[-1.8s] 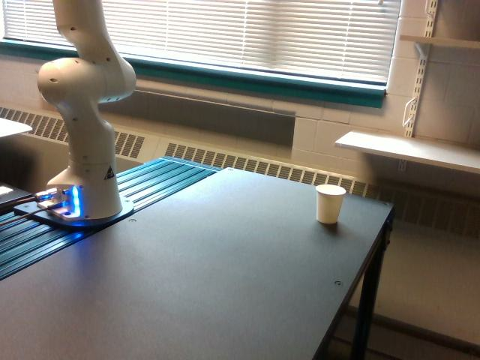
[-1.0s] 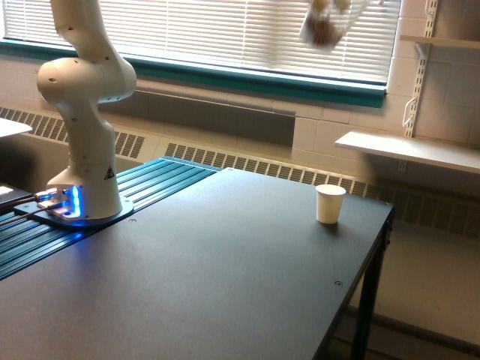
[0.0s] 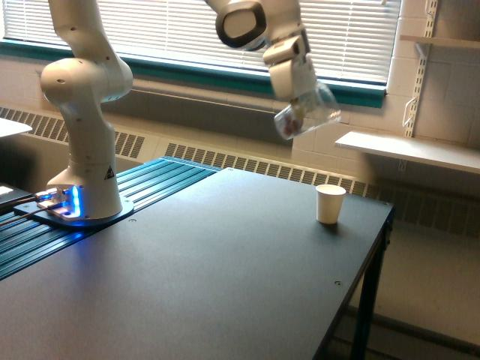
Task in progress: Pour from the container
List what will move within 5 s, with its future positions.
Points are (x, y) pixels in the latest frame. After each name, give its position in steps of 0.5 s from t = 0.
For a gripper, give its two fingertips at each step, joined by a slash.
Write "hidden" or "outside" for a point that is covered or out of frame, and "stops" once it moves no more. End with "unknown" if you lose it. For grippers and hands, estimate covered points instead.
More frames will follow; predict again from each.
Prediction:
clear plastic cup: (308, 112) (288, 133) (290, 158) (287, 169) (291, 167) (296, 164) (301, 166) (312, 167) (313, 169) (305, 171) (303, 173)
red and white wrapped candies: (290, 124) (271, 139) (277, 161) (273, 172) (277, 170) (282, 168) (286, 169) (297, 170) (300, 172) (291, 173) (290, 174)
gripper: (306, 115)/(307, 115) (286, 135)/(287, 134) (290, 158)/(291, 157) (285, 169)/(286, 168) (288, 165)/(289, 163) (296, 163)/(296, 162) (297, 167)/(298, 165) (313, 168)/(314, 166) (313, 168)/(313, 167) (303, 172)/(304, 170) (302, 174)/(303, 172)

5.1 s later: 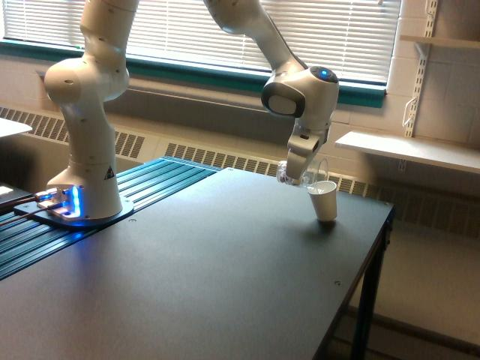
clear plastic cup: (303, 173) (302, 173) (304, 172) (303, 172) (305, 173) (306, 172) (314, 169) (318, 168) (315, 165) stops
red and white wrapped candies: (289, 174) (289, 174) (291, 173) (293, 173) (296, 174) (298, 173) (305, 172) (309, 170) (308, 167) (313, 169) (321, 178)
gripper: (301, 175)/(302, 173) (300, 174)/(301, 173) (301, 172)/(302, 171) (300, 173)/(301, 171) (299, 172)/(301, 170) (301, 171)/(302, 169) (308, 168)/(310, 167) (310, 166)/(312, 165) (307, 163)/(309, 161) stops

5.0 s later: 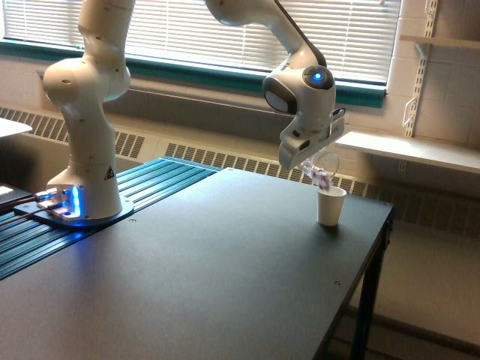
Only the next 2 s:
clear plastic cup: (318, 164) (319, 166) (320, 168) (320, 169) (328, 166)

